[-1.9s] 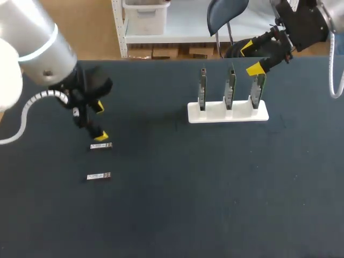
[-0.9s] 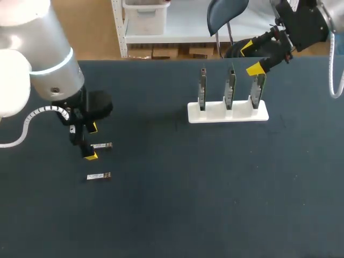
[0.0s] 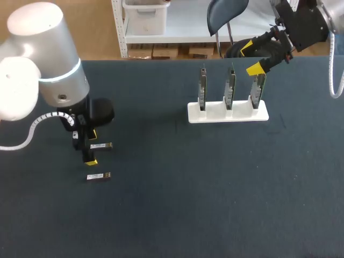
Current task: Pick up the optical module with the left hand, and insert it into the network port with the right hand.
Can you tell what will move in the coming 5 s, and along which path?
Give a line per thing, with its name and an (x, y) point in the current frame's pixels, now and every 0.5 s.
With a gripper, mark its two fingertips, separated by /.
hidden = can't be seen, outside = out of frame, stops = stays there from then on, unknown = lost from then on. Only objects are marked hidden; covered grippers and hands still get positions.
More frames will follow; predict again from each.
small metal optical module with white label: (101, 146) (101, 146) (106, 134) (112, 101) (137, 44) (184, 21) (216, 25) (226, 32) (233, 36) (241, 40) (241, 47)
robot's left gripper: (93, 139)/(93, 163) (95, 140)/(95, 159) (97, 147)/(97, 151) (106, 109)/(106, 112) (127, 37)/(129, 40) (182, 23)/(183, 27) (212, 29)/(213, 33) (228, 37)/(228, 40) (231, 41)/(232, 45) (240, 45)/(240, 48) (239, 52)/(240, 55)

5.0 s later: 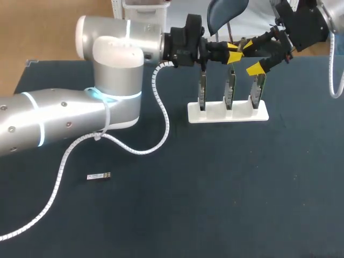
small metal optical module with white label: (241, 47) (238, 49) (236, 51) stops
robot's left gripper: (239, 52)/(240, 55) (236, 54)/(236, 56) (234, 54)/(234, 57) (233, 58)/(234, 60) (234, 58)/(235, 61) stops
robot's right gripper: (248, 71)/(243, 53) (248, 71)/(243, 53) (248, 71)/(243, 53) (248, 71)/(243, 53) (248, 71)/(243, 53) (248, 71)/(243, 53) (248, 71)/(243, 53) (252, 60)/(247, 41) (248, 60)/(241, 41) (242, 57)/(235, 37) (240, 56)/(233, 36)

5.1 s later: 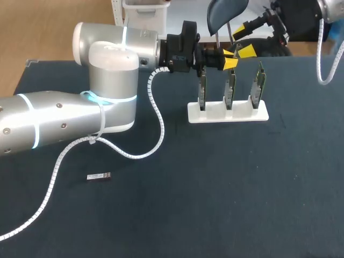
small metal optical module with white label: (236, 53) (235, 53) (234, 53) (234, 53) (236, 55) (236, 55) (236, 56) (236, 56) (237, 58) (235, 60) (233, 62)
robot's left gripper: (235, 59)/(236, 61) (235, 58)/(235, 61) (235, 56)/(237, 64) (225, 49)/(232, 67) (221, 58)/(227, 75) (220, 56)/(225, 72) (222, 58)/(226, 74) stops
robot's right gripper: (239, 54)/(233, 38) (235, 48)/(234, 45) (235, 48)/(234, 45) (236, 48)/(235, 45) (237, 48)/(236, 45) (237, 49)/(236, 46) (237, 49)/(236, 46) (237, 50)/(236, 47) (237, 51)/(236, 48) (235, 55)/(234, 52) (233, 58)/(232, 54)

